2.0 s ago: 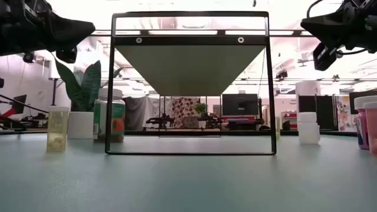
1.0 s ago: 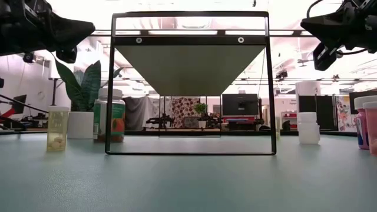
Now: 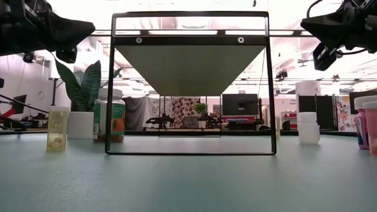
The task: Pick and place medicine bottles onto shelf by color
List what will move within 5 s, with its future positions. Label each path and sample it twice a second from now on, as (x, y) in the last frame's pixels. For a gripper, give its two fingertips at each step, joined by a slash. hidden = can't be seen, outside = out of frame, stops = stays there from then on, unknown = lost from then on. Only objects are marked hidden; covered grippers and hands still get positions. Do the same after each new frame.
robot's left gripper: (96, 33)/(95, 32) (96, 33)/(95, 32) (96, 33)/(95, 32) (96, 33)/(95, 32) (96, 33)/(95, 32) (96, 33)/(95, 32) (96, 33)/(95, 32) (96, 33)/(95, 32) (96, 33)/(95, 32) (95, 27)/(94, 25) (88, 4)/(87, 2)
robot's right gripper: (299, 34)/(299, 34) (299, 34)/(299, 34) (299, 34)/(299, 34) (299, 34)/(299, 34) (299, 34)/(299, 34) (299, 34)/(299, 34) (299, 34)/(299, 34) (301, 33)/(301, 33) (301, 33)/(301, 33) (301, 33)/(301, 33) (291, 37)/(291, 38)

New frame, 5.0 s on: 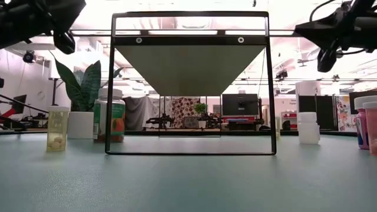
green-labelled vitamin bottle: (110, 116) (110, 116) (110, 116) (110, 116) (110, 116) (110, 116) (110, 116) (109, 115) (107, 97) (111, 22) (171, 26)
robot's left gripper: (88, 5)/(87, 3) (93, 2)/(92, 0) outside outside (115, 49)/(117, 46) (111, 75)/(108, 76) (110, 87)/(108, 86) (111, 92)/(109, 91) (112, 70)/(111, 67) (114, 8)/outside (170, 18)/(169, 10)
robot's right gripper: (291, 38)/(291, 38) (291, 34)/(291, 34) (292, 29)/(292, 29) outside (301, 1)/(301, 1) (301, 0)/(301, 0) (301, 2)/(301, 2) stops

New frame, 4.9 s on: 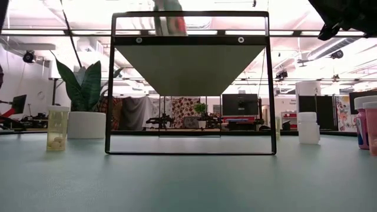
green-labelled vitamin bottle: (170, 20) (176, 51) (176, 58) stops
robot's left gripper: (166, 11)/(165, 2) (168, 34)/(174, 29) (165, 41)/(173, 35) (164, 34)/(169, 28) outside (165, 6)/(157, 1) outside (147, 23)/(143, 13) (158, 41)/(158, 41) (162, 55)/(162, 55) (157, 61)/(157, 61)
robot's right gripper: (300, 4)/(300, 4) (300, 6)/(300, 6) (300, 6)/(300, 6) (300, 6)/(300, 6) (298, 14)/(298, 14) (295, 11)/(295, 11) outside outside (214, 26)/(214, 26) (189, 55)/(189, 55) (192, 56)/(192, 56)

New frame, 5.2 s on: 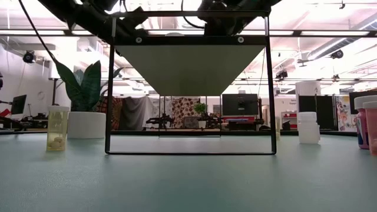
robot's left gripper: (156, 60)/(156, 60) (152, 38)/(152, 38) (152, 42)/(152, 42) (150, 46)/(150, 46) (150, 46)/(150, 45) (147, 22)/(147, 22) (102, 29)/(102, 28) (76, 73)/(70, 62) (70, 101)/(55, 96) (70, 106)/(62, 103) (69, 104)/(64, 102)
robot's right gripper: (193, 56)/(193, 56) (177, 54)/(177, 54) (168, 65)/(168, 65) (172, 68)/(172, 68) (178, 65)/(178, 65) (190, 39)/(190, 39) (219, 14)/(219, 14) (232, 17)/(232, 17) stops

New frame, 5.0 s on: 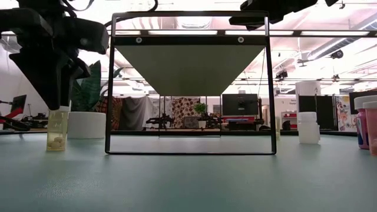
translucent yellow pill bottle: (57, 128) (78, 96) (87, 76) (98, 45) (130, 26) (156, 11) hidden hidden hidden hidden hidden
robot's left gripper: (69, 104)/(64, 102) (90, 69)/(87, 64) (94, 62)/(91, 55) (101, 22)/(99, 14) outside (155, 20)/(156, 16) (161, 53)/(163, 51) (161, 54)/(163, 50) (156, 36)/(156, 30) (154, 13)/(152, 4) (144, 3)/outside
robot's right gripper: (233, 20)/(233, 20) (233, 20)/(233, 20) (233, 20)/(233, 20) (233, 20)/(233, 20) (233, 20)/(233, 20) (235, 23)/(235, 23) (236, 25)/(236, 25) (236, 25)/(236, 25) (226, 23)/(226, 23) (190, 53)/(190, 53) (176, 68)/(176, 68)

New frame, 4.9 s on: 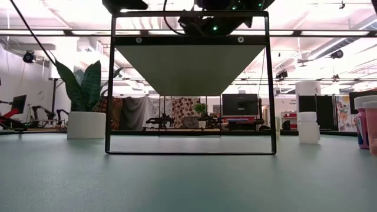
robot's left gripper: (144, 6)/outside outside (145, 0)/outside (146, 15)/(144, 5) (147, 18)/(145, 9) (149, 15)/(146, 7) (150, 11)/(147, 5) stops
robot's right gripper: (176, 68)/(176, 68) (175, 67)/(175, 67) (174, 64)/(174, 64) (188, 43)/(188, 43) (218, 22)/(218, 22) (253, 43)/(253, 43) (273, 68)/(274, 68) (281, 79)/(291, 83) (299, 95)/(315, 99) (305, 115)/(319, 116) (308, 113)/(315, 114)

